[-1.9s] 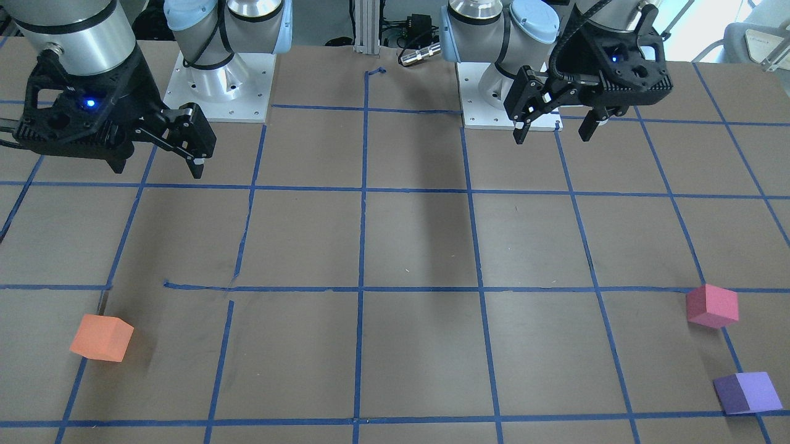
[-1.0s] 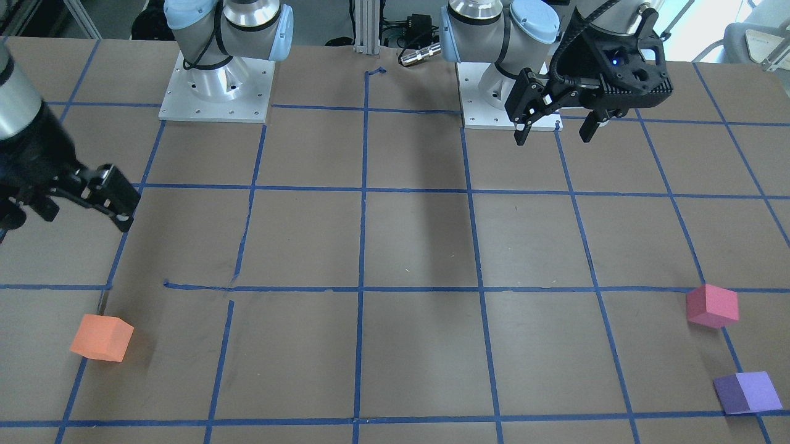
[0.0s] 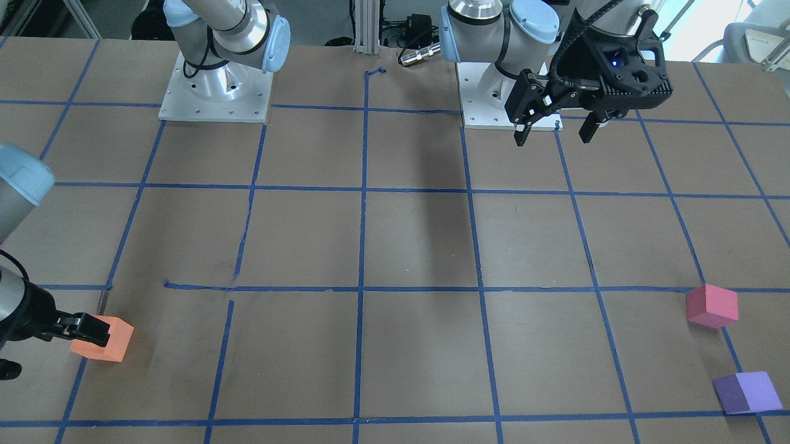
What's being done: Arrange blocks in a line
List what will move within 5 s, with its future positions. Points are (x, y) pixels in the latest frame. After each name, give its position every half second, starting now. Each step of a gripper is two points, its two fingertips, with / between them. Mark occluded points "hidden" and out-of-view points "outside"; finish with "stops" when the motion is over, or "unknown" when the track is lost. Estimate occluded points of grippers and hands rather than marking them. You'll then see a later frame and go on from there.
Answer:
orange block: (101, 338) (98, 338) (95, 339) (141, 339) (236, 335) (349, 317) (364, 321) (379, 324) (388, 329) stops
robot's right gripper: (103, 341)/(52, 336) (124, 338)/(78, 335) (114, 340)/(82, 338) (129, 335)/(97, 336) (247, 327)/(213, 329) (363, 310)/(332, 311) (396, 319)/(367, 321) (399, 321)/(371, 324) (402, 324)/(375, 327) (408, 326)/(375, 329) (409, 325)/(373, 328)

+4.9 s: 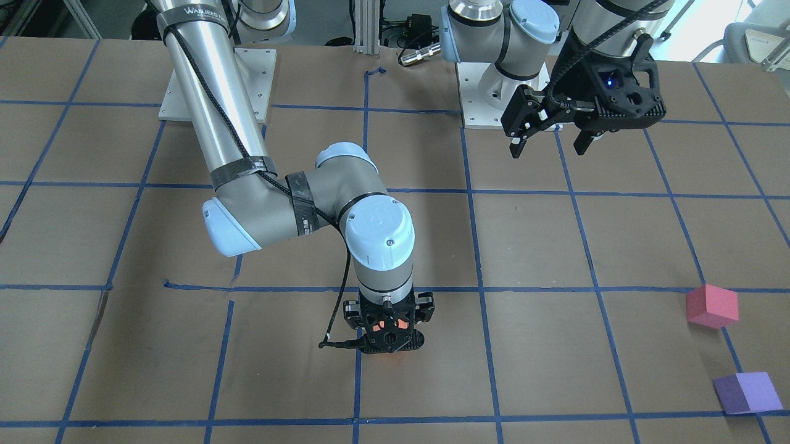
orange block: (391, 332) (391, 332) (391, 332) (391, 332) (391, 332) (391, 332) (391, 332) (412, 339) (495, 353) (615, 367) (707, 358)
robot's left gripper: (574, 151)/(516, 154) (573, 188)/(515, 192) (530, 276)/(475, 279) (459, 315)/(409, 321) (421, 325)/(373, 332) (416, 327)/(370, 334) (413, 329)/(372, 334) (411, 335)/(385, 338) (503, 365)/(476, 371) (624, 375)/(598, 381) (718, 358)/(692, 359)
robot's right gripper: (410, 325)/(374, 328) (363, 323)/(323, 326) (239, 251)/(192, 253) (223, 173)/(175, 176) (213, 165)/(164, 168) (212, 162)/(162, 165) (211, 164)/(161, 166) (204, 167)/(155, 169) (204, 168)/(154, 170) (213, 166)/(146, 168) (214, 167)/(148, 170)

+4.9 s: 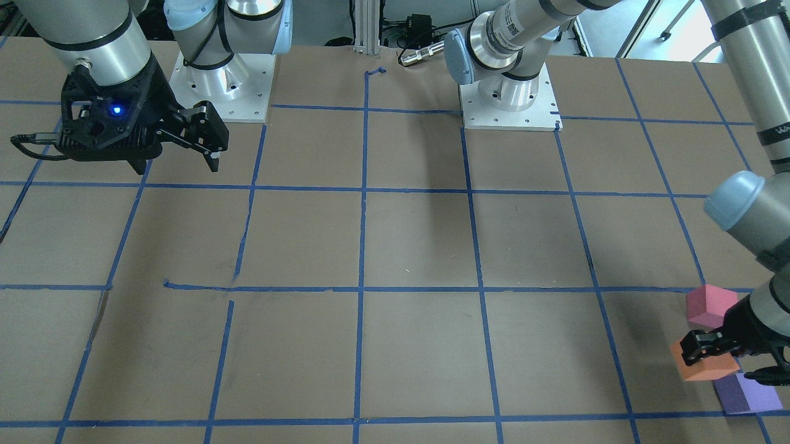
orange block: (705, 359) (725, 353) (744, 348) (740, 348) (731, 350) stops
robot's left gripper: (709, 361)/(683, 362) (763, 347)/(738, 350) (759, 346)/(735, 349) (745, 349)/(721, 351) (736, 352)/(713, 354) (736, 353)/(713, 354) (736, 354)/(712, 354) (735, 352)/(712, 353) (735, 352)/(711, 352) (755, 350)/(711, 350) (768, 318)/(719, 318)

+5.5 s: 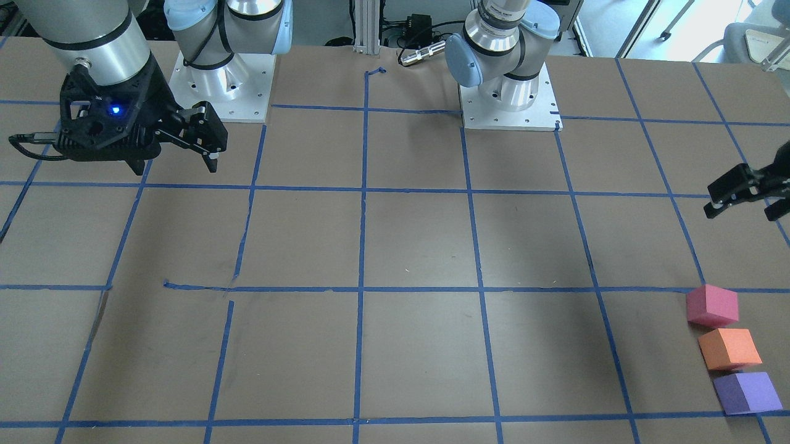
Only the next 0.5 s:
robot's left gripper: (762, 219)/(707, 216) (677, 157)/(617, 158)

